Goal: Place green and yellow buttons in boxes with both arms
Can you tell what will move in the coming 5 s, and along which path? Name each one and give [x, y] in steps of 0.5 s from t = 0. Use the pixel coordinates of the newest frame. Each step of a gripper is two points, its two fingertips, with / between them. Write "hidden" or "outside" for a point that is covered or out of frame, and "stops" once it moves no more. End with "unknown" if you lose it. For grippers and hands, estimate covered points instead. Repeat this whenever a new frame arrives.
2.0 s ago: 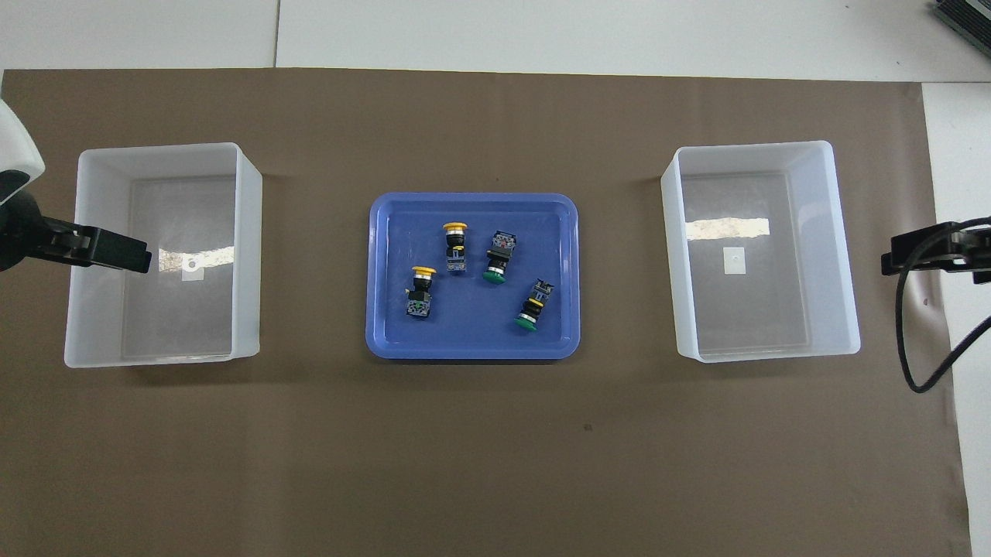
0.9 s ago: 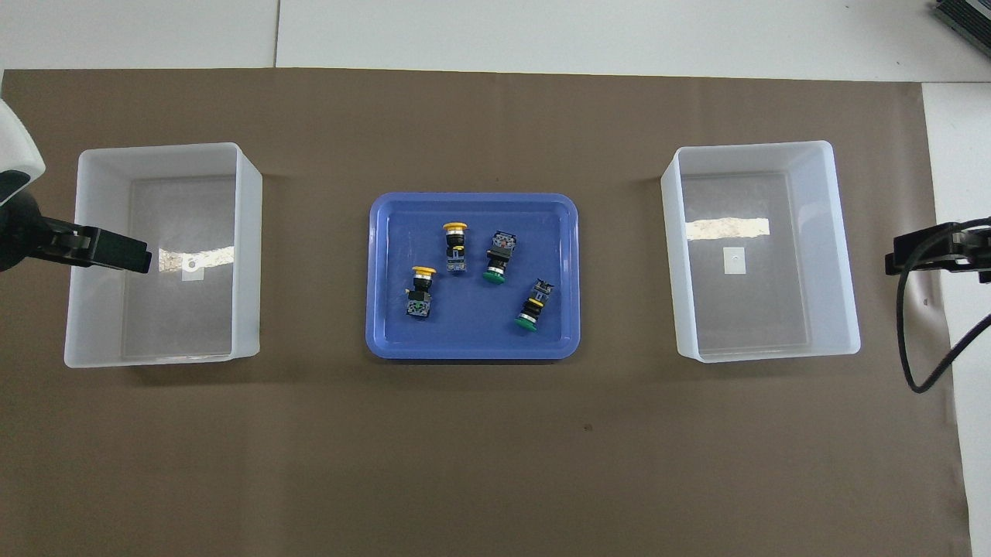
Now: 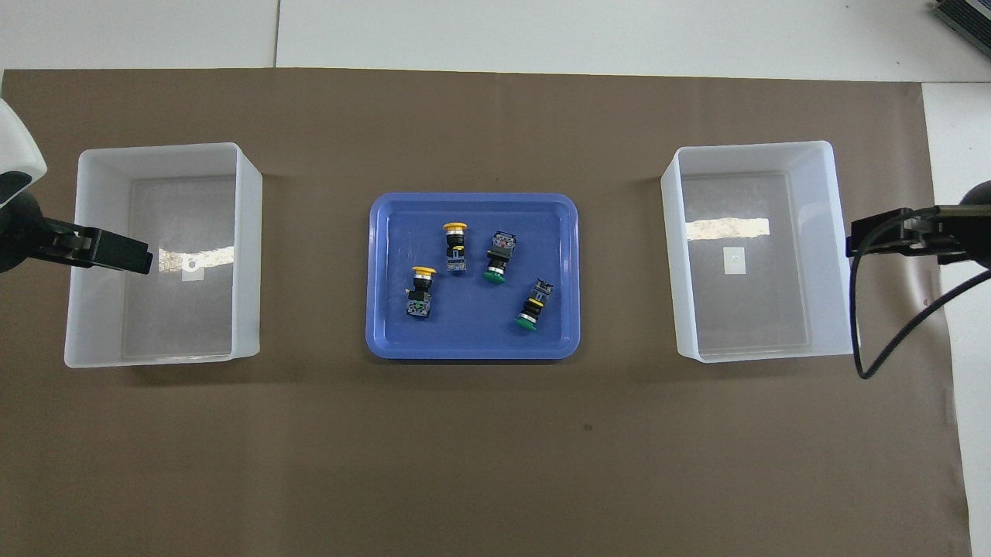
yellow push button: [421, 291] [421, 291] [421, 291] [421, 291] [421, 291] [421, 291] [421, 291] hidden [412, 283] [278, 233] [200, 212]
green push button: [534, 305] [534, 305] [534, 305] [534, 305] [534, 305] hidden [540, 289] [615, 262] [748, 233] [753, 239] [748, 243]
robot's left gripper: [142, 261]/[57, 249] [146, 260]/[61, 248] [158, 248]/[74, 234] [189, 241]/[108, 226] [313, 251]/[244, 242] [386, 267]/[325, 259] [428, 281]/[373, 274] [446, 291]/[406, 284] [417, 274]/[393, 271] [286, 221]/[259, 220] [196, 207]/[169, 207]
robot's right gripper: [863, 246]/[781, 239] [644, 245]/[580, 230] [579, 267]/[523, 249] [560, 304]/[513, 289] [558, 311]/[516, 297] [548, 309]/[522, 300] [592, 278]/[572, 270] [727, 235]/[704, 229] [777, 228]/[756, 226] [768, 240]/[734, 237] [768, 205]/[708, 198]

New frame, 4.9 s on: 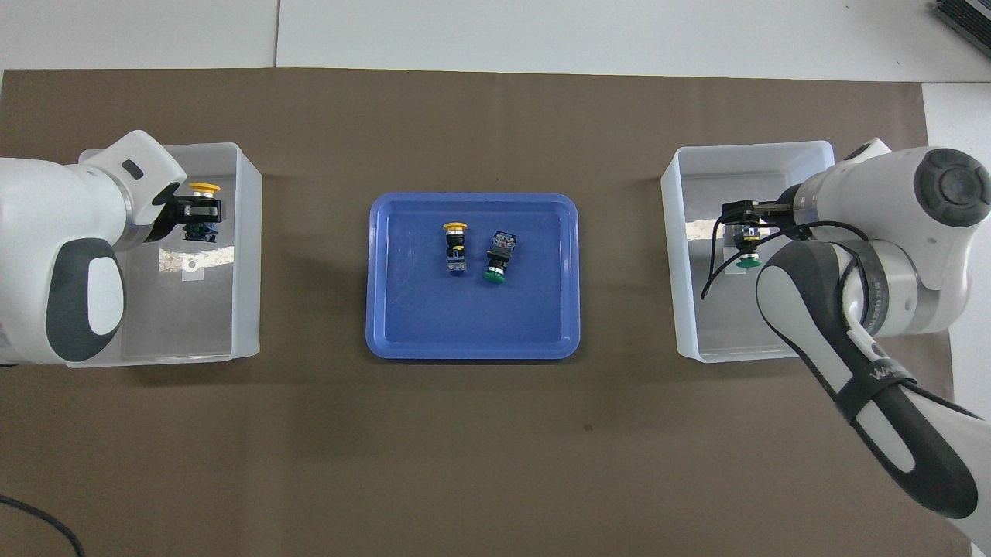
yellow push button: [455, 248] [455, 248] [455, 248] [455, 248] [455, 248] [455, 248] [455, 248] hidden hidden hidden [260, 178]
green push button: [499, 257] [499, 257] [499, 257] [499, 257] [514, 248] [675, 207] [746, 243] [732, 273] [728, 278] stops
robot's left gripper: [199, 207]/[172, 207] [203, 206]/[177, 206] [215, 203]/[187, 203] [206, 184]/[147, 185] [251, 172]/[187, 170] [381, 194]/[322, 192] [473, 236]/[420, 236] [478, 250]/[430, 249] [473, 261]/[452, 260] [419, 230]/[398, 232] [294, 197]/[271, 199]
robot's right gripper: [776, 209]/[717, 204] [670, 201]/[613, 182] [537, 230]/[485, 214] [523, 251]/[480, 240] [530, 243]/[508, 236] [691, 196]/[663, 191] [758, 235]/[732, 235] [736, 269]/[712, 268] [760, 253]/[705, 251] [821, 224]/[754, 220] [906, 241]/[826, 233]

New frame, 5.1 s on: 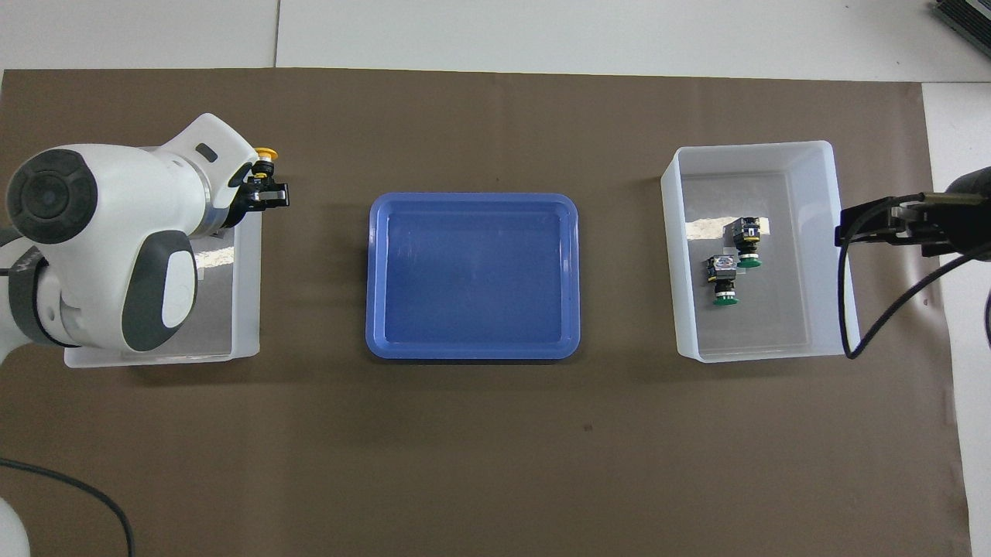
yellow push button: [260, 178] [180, 175] [155, 196] [165, 221] [168, 231] [170, 251] stops
robot's left gripper: [277, 195]/[254, 196] [190, 193]/[167, 194] [168, 215]/[147, 215] [176, 238]/[156, 237] [184, 253]/[164, 253] [184, 256]/[141, 256] [177, 232]/[119, 228] [197, 222]/[129, 214] [169, 219]/[92, 208] [165, 258]/[86, 247] [156, 248]/[74, 237]
robot's right gripper: [924, 246]/[841, 237] [962, 263]/[876, 252] [971, 266]/[884, 257] [974, 266]/[887, 257] [978, 264]/[890, 255] [974, 269]/[886, 260] [973, 270]/[885, 261] [973, 270]/[885, 261] stops

